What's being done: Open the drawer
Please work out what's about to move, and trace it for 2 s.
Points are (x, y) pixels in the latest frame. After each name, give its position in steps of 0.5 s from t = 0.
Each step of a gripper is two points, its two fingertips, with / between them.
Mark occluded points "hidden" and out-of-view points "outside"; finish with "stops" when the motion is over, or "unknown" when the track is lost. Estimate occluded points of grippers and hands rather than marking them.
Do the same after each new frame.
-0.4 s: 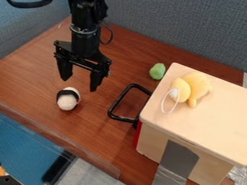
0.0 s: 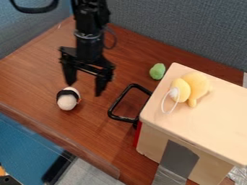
red-fronted wooden drawer: (173, 123) (173, 123) (172, 123) (161, 117) (140, 107)
black robot gripper: (70, 85)/(97, 96) (84, 92)/(106, 101) (98, 100)/(114, 106) (102, 101)/(107, 102) (82, 89)/(88, 90)

